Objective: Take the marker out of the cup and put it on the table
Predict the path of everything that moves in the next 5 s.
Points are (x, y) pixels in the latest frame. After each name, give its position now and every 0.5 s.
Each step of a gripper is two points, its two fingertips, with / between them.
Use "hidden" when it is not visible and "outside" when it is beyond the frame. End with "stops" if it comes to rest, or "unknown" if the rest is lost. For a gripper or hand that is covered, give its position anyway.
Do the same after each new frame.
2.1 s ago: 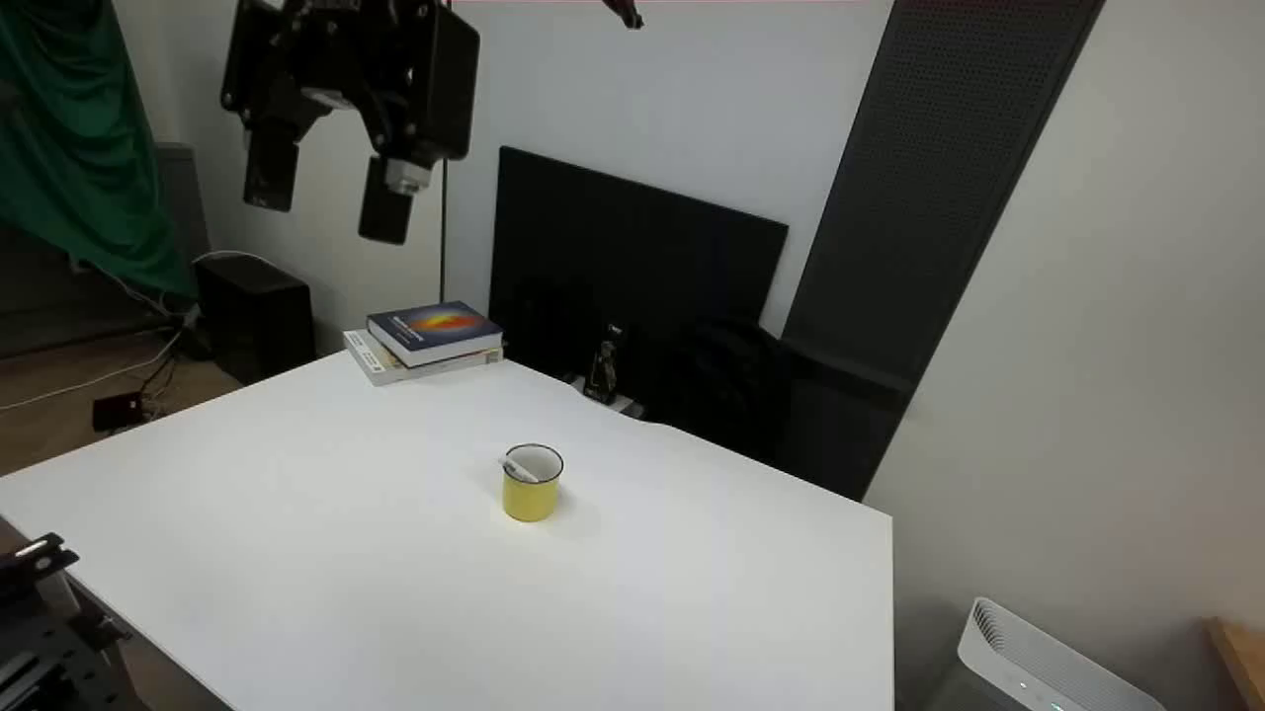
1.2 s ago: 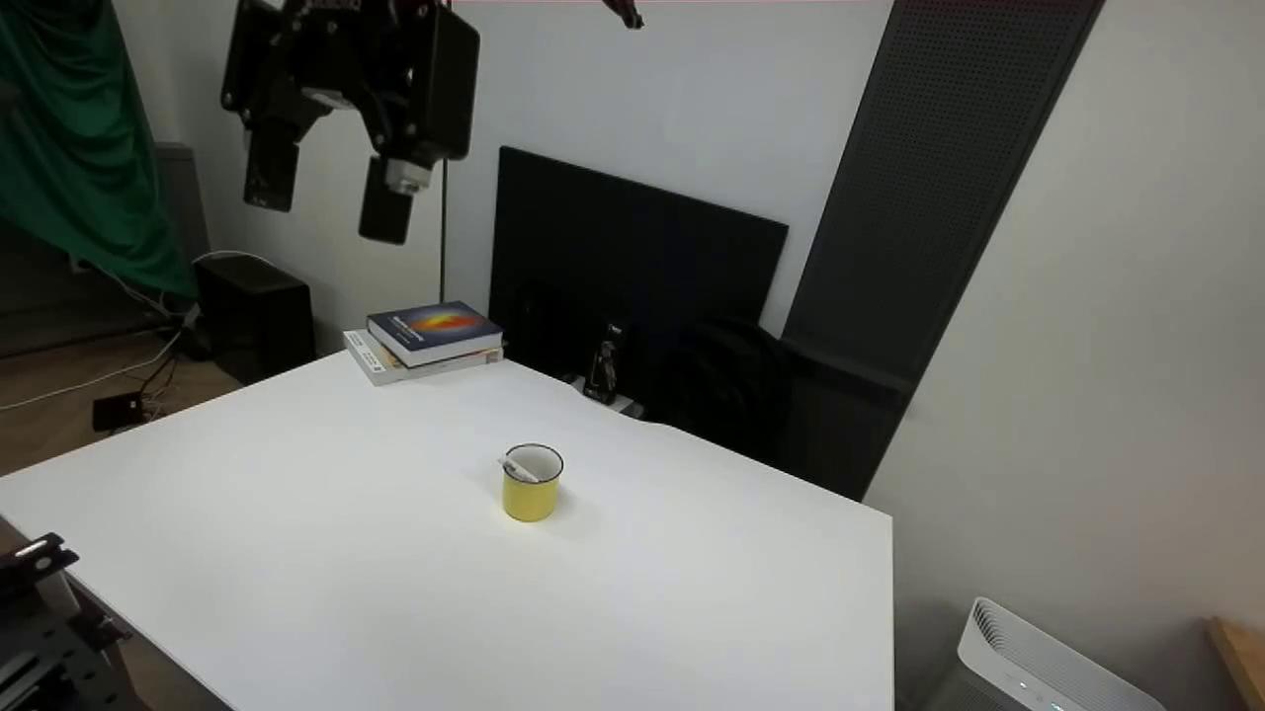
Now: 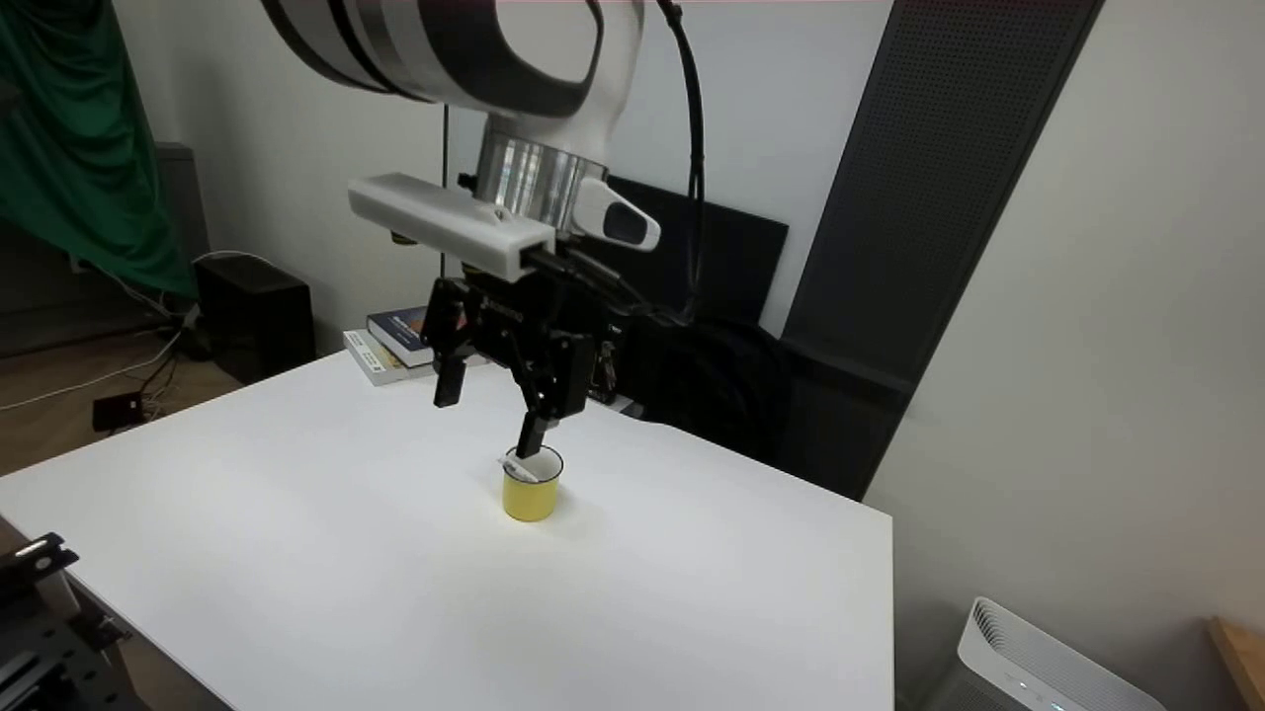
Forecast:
gripper: (528, 448)/(452, 403) (562, 465)/(511, 416) (590, 467)/(555, 424) (584, 444)/(554, 411) (581, 423)/(552, 395) (569, 409)/(542, 381) (550, 398)/(524, 370) (537, 388)/(509, 357) (528, 395)/(498, 363) (528, 395)/(498, 364) (526, 428)/(497, 396)

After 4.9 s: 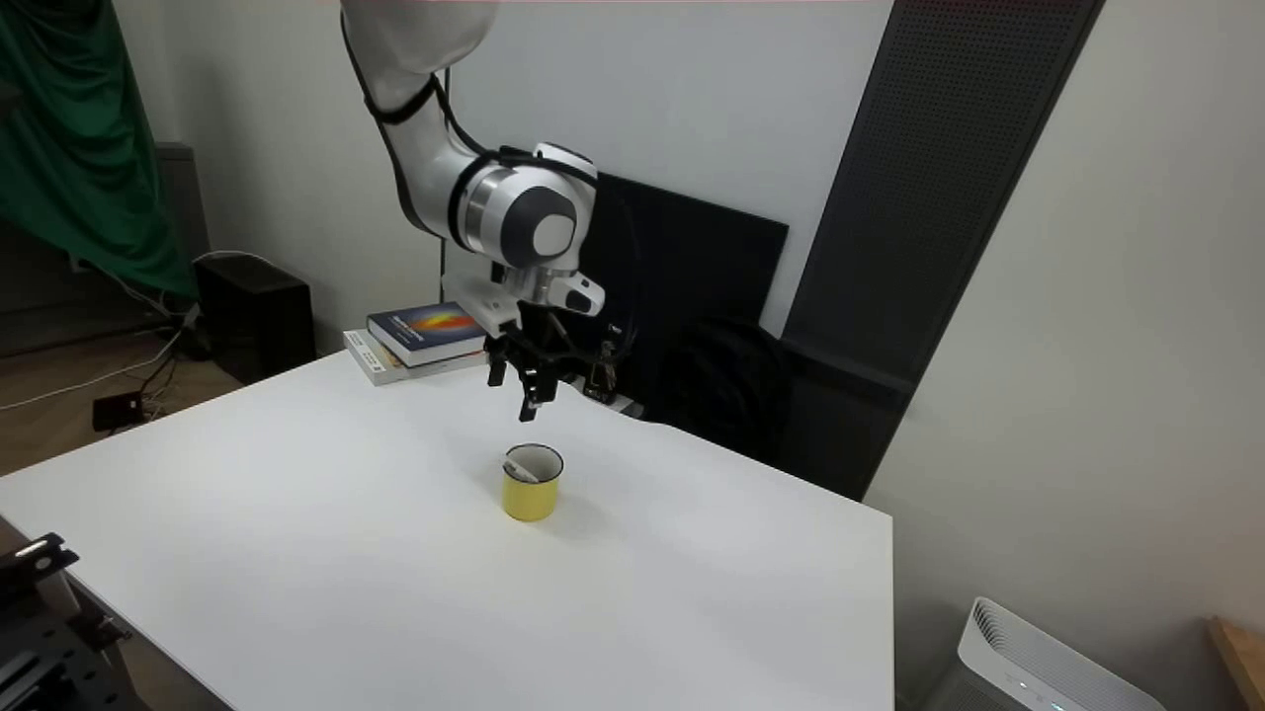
white marker with blue cap: (524, 474) (524, 474) (524, 474) (524, 474) (524, 474) (524, 474) (524, 474) (528, 475) (531, 476) (541, 465) (557, 443)
gripper: (527, 417)/(498, 385) (527, 449)/(499, 416) (532, 459)/(504, 427) (531, 464)/(503, 432) (528, 472)/(499, 440) (526, 478)/(497, 448) (529, 476)/(500, 448) (522, 476)/(506, 460) (517, 471)/(512, 465) (531, 459)/(525, 454) (543, 436)/(537, 431)

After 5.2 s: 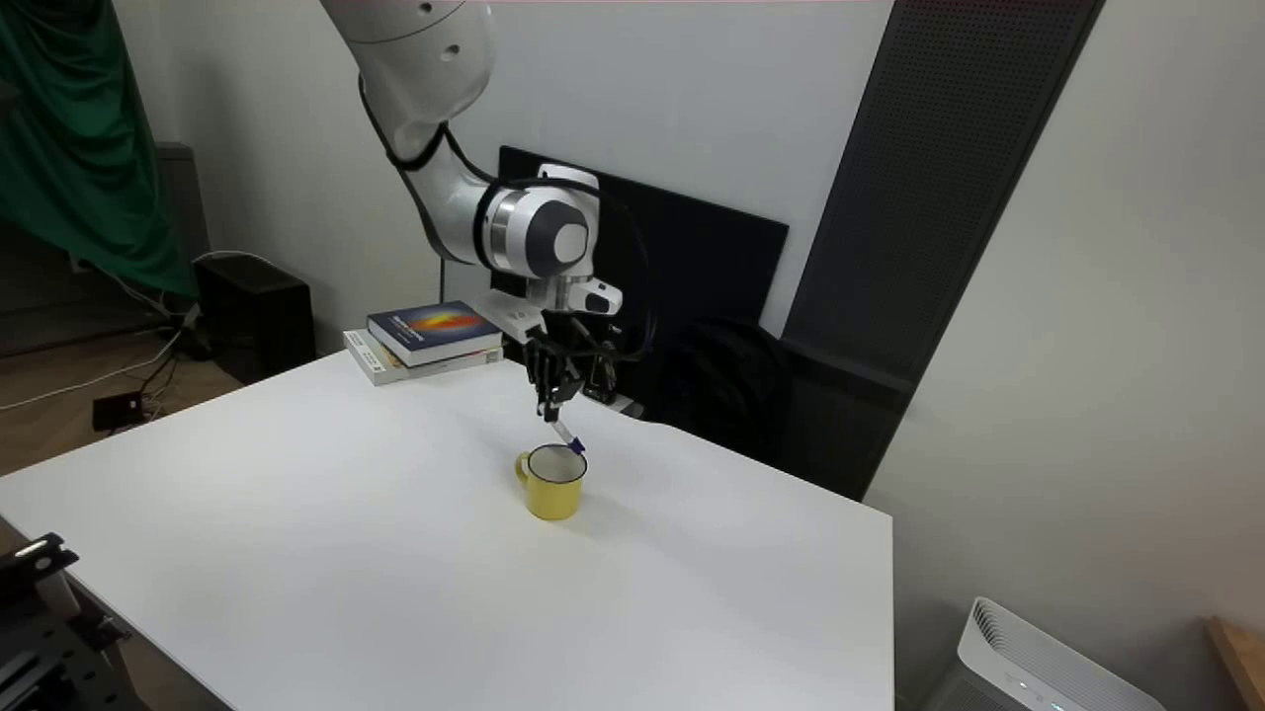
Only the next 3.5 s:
white marker with blue cap: (563, 433) (528, 401) (491, 414) (472, 438) (460, 458) (462, 486) (455, 504) (455, 498)
gripper: (551, 419)/(546, 414) (526, 380)/(521, 375) (486, 397)/(480, 391) (467, 438)/(460, 432) (448, 463)/(440, 458) (457, 525)/(439, 514) (473, 542)/(435, 516) (503, 462)/(465, 438)

